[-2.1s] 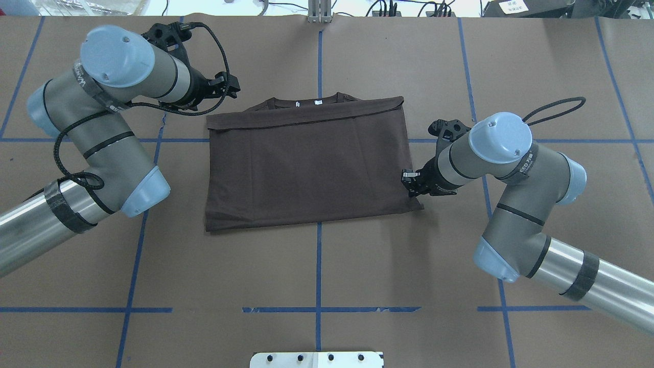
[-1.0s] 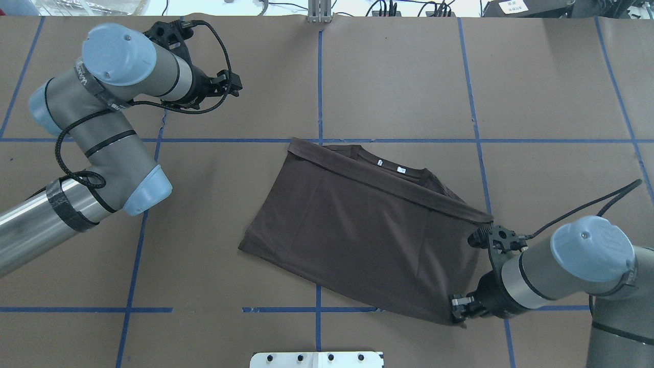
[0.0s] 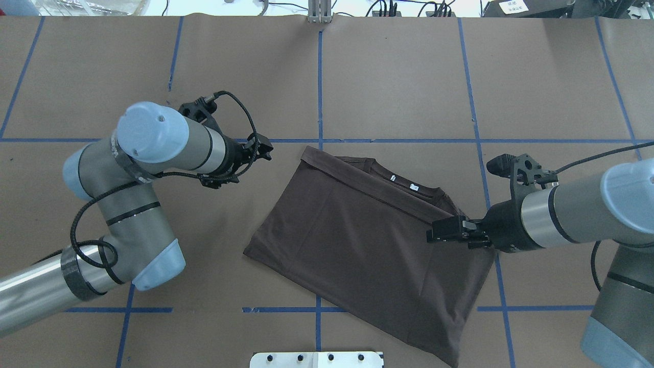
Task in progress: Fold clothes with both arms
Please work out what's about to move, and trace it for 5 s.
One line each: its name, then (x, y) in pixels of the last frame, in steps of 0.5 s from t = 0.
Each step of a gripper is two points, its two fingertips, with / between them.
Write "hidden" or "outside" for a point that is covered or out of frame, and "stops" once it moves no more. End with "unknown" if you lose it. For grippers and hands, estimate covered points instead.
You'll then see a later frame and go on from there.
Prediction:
dark brown T-shirt: (376, 249) (376, 249) (376, 249) (376, 249) (376, 249) (376, 249) (366, 244) (335, 216) (314, 188) (309, 178) (309, 178)
robot's left gripper: (239, 178)/(269, 158) (248, 228)/(274, 206) (241, 258)/(268, 235) (244, 266)/(269, 244) (246, 263)/(264, 248) (257, 256)/(257, 256) (246, 234)/(247, 233) (232, 158)/(233, 157) (250, 92)/(251, 92) (265, 79)/(265, 79) (234, 70)/(260, 60)
robot's right gripper: (429, 238)/(467, 244) (428, 210)/(465, 218) (423, 207)/(460, 215) (423, 207)/(460, 215) (422, 206)/(459, 214) (422, 206)/(459, 214) (423, 206)/(460, 214) (423, 204)/(460, 213) (423, 204)/(460, 212) stops

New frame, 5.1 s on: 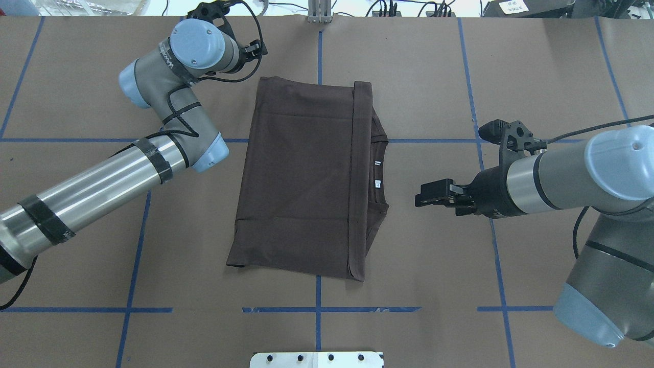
robot's left gripper: (229, 68)/(258, 57) (215, 76)/(248, 66) (222, 98)/(259, 87) (225, 109)/(263, 100) (220, 113)/(257, 103) stops
robot's right gripper: (417, 202)/(454, 210) (391, 194)/(433, 202) (352, 208)/(394, 209) (337, 231)/(377, 230) (338, 246)/(378, 245) (336, 250)/(375, 249) (344, 255)/(382, 253) (353, 254)/(391, 253) (361, 250)/(400, 249) (382, 251)/(421, 250) (384, 236)/(425, 236)

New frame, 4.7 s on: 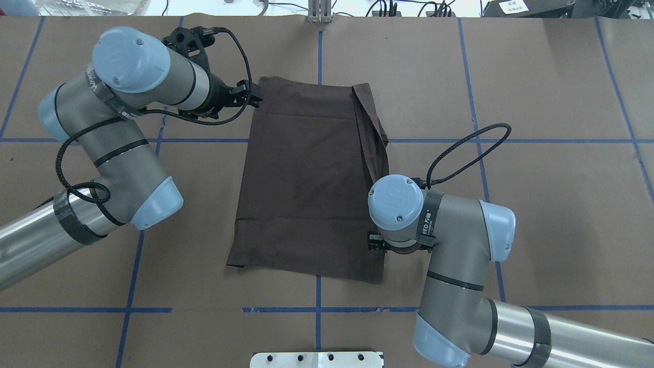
robot's left gripper: (219, 113)/(256, 103) (220, 113)/(257, 103) (219, 113)/(256, 104) (219, 113)/(256, 103) (219, 113)/(257, 103) (220, 113)/(257, 103) (220, 115)/(257, 105) (217, 162)/(251, 146) (218, 232)/(249, 215) (224, 254)/(253, 237) (235, 255)/(250, 246)
robot's right gripper: (387, 249)/(427, 249) (379, 226)/(420, 227) (366, 182)/(404, 184) (364, 172)/(400, 174) (368, 173)/(404, 175) (387, 163)/(423, 165) (384, 151)/(421, 154) (373, 150)/(414, 154) (367, 153)/(409, 161) stops

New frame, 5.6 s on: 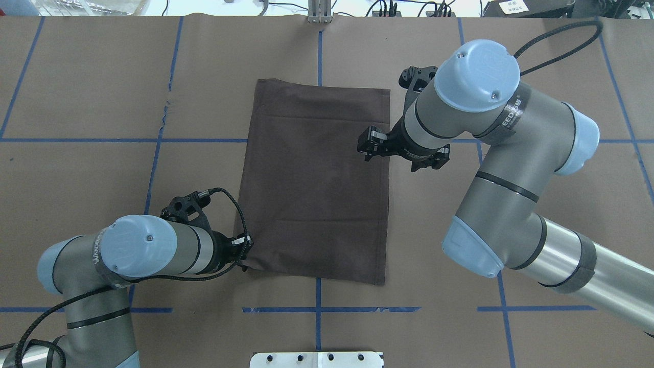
robot's right gripper: (368, 159)/(411, 169) (361, 202)/(400, 222) (349, 252)/(385, 274) (351, 260)/(386, 281) (353, 261)/(387, 281) (350, 261)/(379, 279) (351, 262)/(377, 278) (350, 262)/(375, 278) (347, 264)/(365, 275) (351, 266)/(357, 270) (347, 258)/(374, 275)

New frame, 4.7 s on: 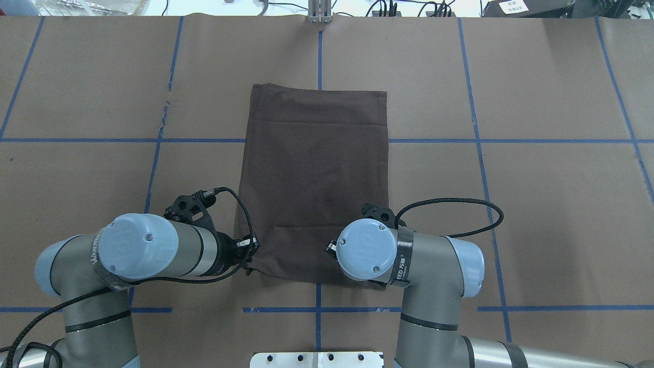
dark brown T-shirt: (316, 185) (316, 185) (316, 185) (316, 185) (317, 186) (317, 186) (318, 187) (319, 190) (322, 198) (323, 215) (324, 203)
robot's left gripper: (249, 256)/(249, 256) (249, 256)/(250, 256) (249, 256)/(249, 256) (249, 255)/(249, 255) (248, 254)/(249, 254) (248, 253)/(249, 253) (248, 253)/(249, 253) (248, 253)/(249, 253) (254, 256)/(254, 256) (267, 291)/(267, 291) (273, 269)/(274, 269)
robot's right gripper: (351, 264)/(361, 271) (346, 257)/(378, 277) (349, 261)/(383, 282) (350, 262)/(383, 282) (349, 264)/(376, 280) (351, 264)/(370, 276) (353, 265)/(359, 268) (351, 263)/(353, 264) (363, 269)/(364, 270) (358, 298)/(359, 299) (365, 252)/(367, 253)

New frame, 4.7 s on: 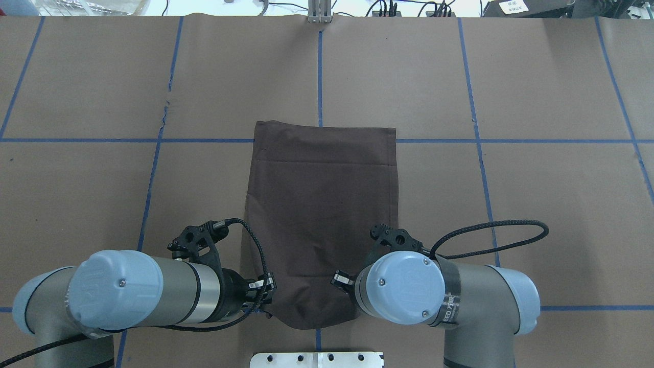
dark brown T-shirt: (323, 222) (325, 194) (326, 176) (328, 163) stops
robot's left gripper: (269, 295)/(269, 295) (278, 242)/(279, 242) (274, 172)/(275, 172) (251, 117)/(268, 107) (213, 88)/(245, 75) (164, 82)/(199, 73) (121, 74)/(156, 68) (116, 76)/(151, 70) (118, 77)/(152, 72) (118, 76)/(153, 71) (78, 65)/(114, 67)
robot's right gripper: (358, 293)/(360, 294) (367, 229)/(369, 230) (362, 171)/(364, 172) (359, 113)/(367, 117) (369, 73)/(399, 85) (358, 88)/(394, 98) (332, 112)/(368, 111) (342, 118)/(376, 110) (353, 120)/(386, 111) (398, 84)/(432, 72) (476, 43)/(514, 32)

